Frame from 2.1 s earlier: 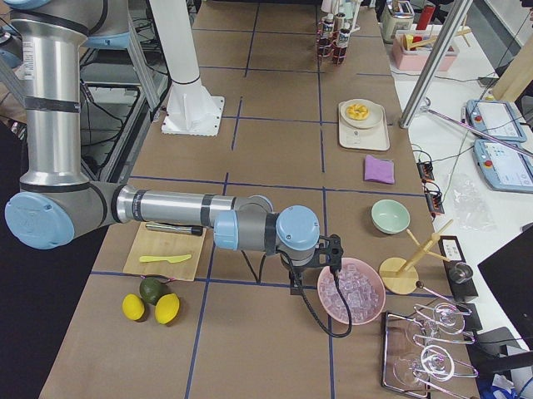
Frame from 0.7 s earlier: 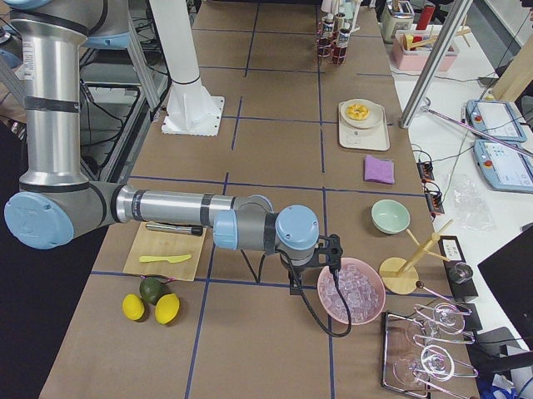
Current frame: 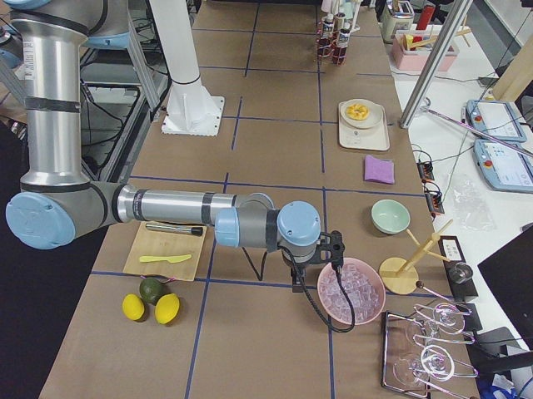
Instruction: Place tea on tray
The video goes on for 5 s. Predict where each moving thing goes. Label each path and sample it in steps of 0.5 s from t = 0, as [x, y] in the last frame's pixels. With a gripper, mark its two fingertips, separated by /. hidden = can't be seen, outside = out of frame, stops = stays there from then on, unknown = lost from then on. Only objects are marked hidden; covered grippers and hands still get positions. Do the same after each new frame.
robot's left gripper: outside outside outside outside/[313, 4] [322, 0]/[322, 7] [325, 6]/[325, 13] [328, 11]/[328, 18] [328, 16]/[328, 23] stops

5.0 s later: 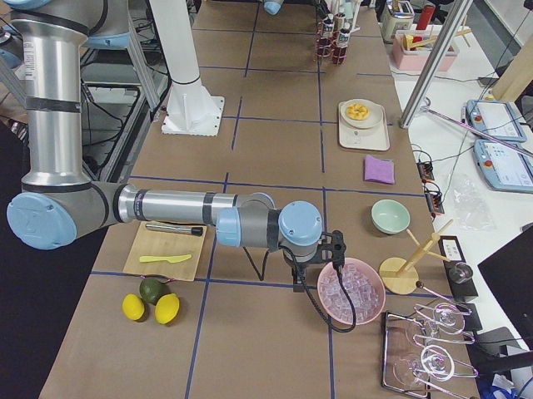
dark tea bottle with white cap: [325, 37] [325, 37] [325, 37] [325, 35] [326, 34] [327, 24] [327, 15] [322, 7] [315, 6] [304, 23] [295, 46]
robot's left gripper: [329, 17]/[329, 23] [330, 16]/[330, 22] [331, 16]/[330, 22] [331, 17]/[331, 21] [333, 14]/[333, 17] [334, 10]/[334, 12] [335, 0]/[335, 3] outside outside outside [304, 27]/[303, 30]

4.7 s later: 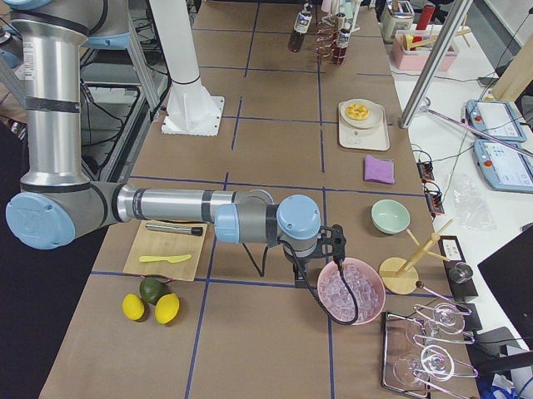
dark tea bottle with white cap: [300, 29] [293, 56] [292, 74] [293, 89] [293, 101] stops
robot's left gripper: [311, 7]/[310, 10] [303, 37]/[302, 40] [307, 57]/[306, 60] [304, 73]/[303, 76] [300, 83]/[299, 87] [300, 83]/[299, 86] [301, 81]/[300, 85] [302, 81]/[301, 85] [302, 76]/[299, 85] [300, 66]/[296, 76] [299, 49]/[295, 58]
robot's right gripper: [299, 248]/[301, 279] [301, 247]/[302, 279] [301, 247]/[303, 278] [302, 246]/[303, 278] [301, 247]/[303, 278] [301, 247]/[302, 278] [300, 247]/[302, 278] [300, 247]/[301, 278] [299, 247]/[301, 278] [300, 244]/[302, 275] [311, 219]/[314, 249]

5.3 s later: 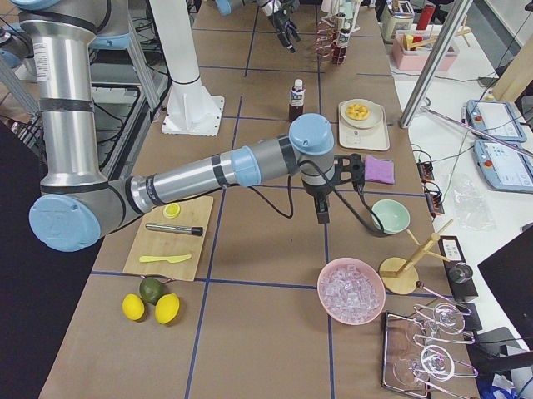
robot's left gripper: [299, 42]/[294, 53] [300, 29]/[295, 40] [300, 15]/[294, 25] outside/[295, 9] outside/[294, 2] stops
robot's right gripper: [321, 190]/[325, 219] [335, 139]/[337, 164] [331, 100]/[330, 122] [315, 76]/[313, 94] [298, 66]/[297, 81] [298, 67]/[297, 79] [298, 73]/[298, 84] [299, 77]/[298, 87] [298, 80]/[298, 89] stops

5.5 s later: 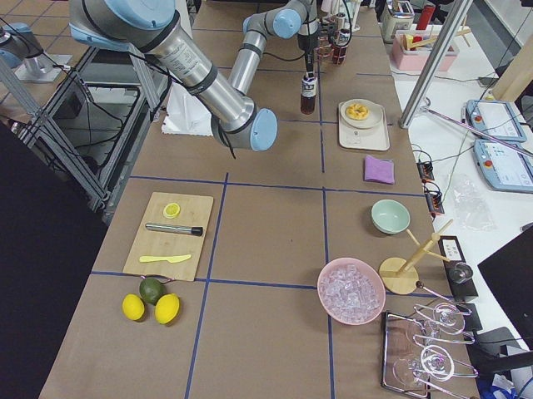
dark tea bottle with white cap: [308, 93] [339, 101] [352, 110] [362, 118] [369, 123] stops
robot's right gripper: [312, 73]/[312, 78] [343, 79]/[344, 84] [367, 94]/[368, 99] [374, 100]/[375, 105] [374, 102]/[375, 107] [372, 103]/[373, 108] [372, 103]/[374, 109] [371, 95]/[375, 108] [359, 83]/[363, 99] [334, 95]/[339, 112] [326, 135]/[335, 155]

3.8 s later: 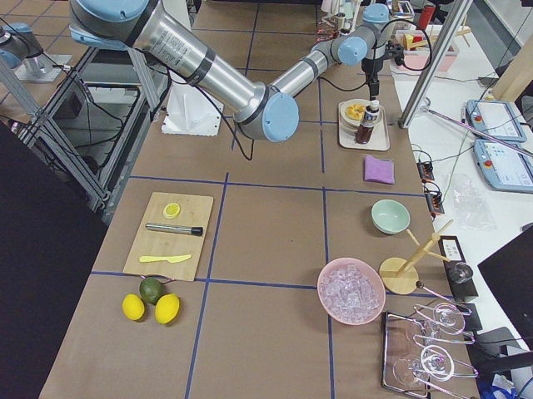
robot's right gripper: [367, 85]/[371, 100] [340, 88]/[344, 104] [328, 119]/[336, 138] [318, 171]/[329, 194] [290, 237]/[301, 265] [277, 255]/[282, 286] [281, 262]/[283, 294] [291, 264]/[292, 296] stops

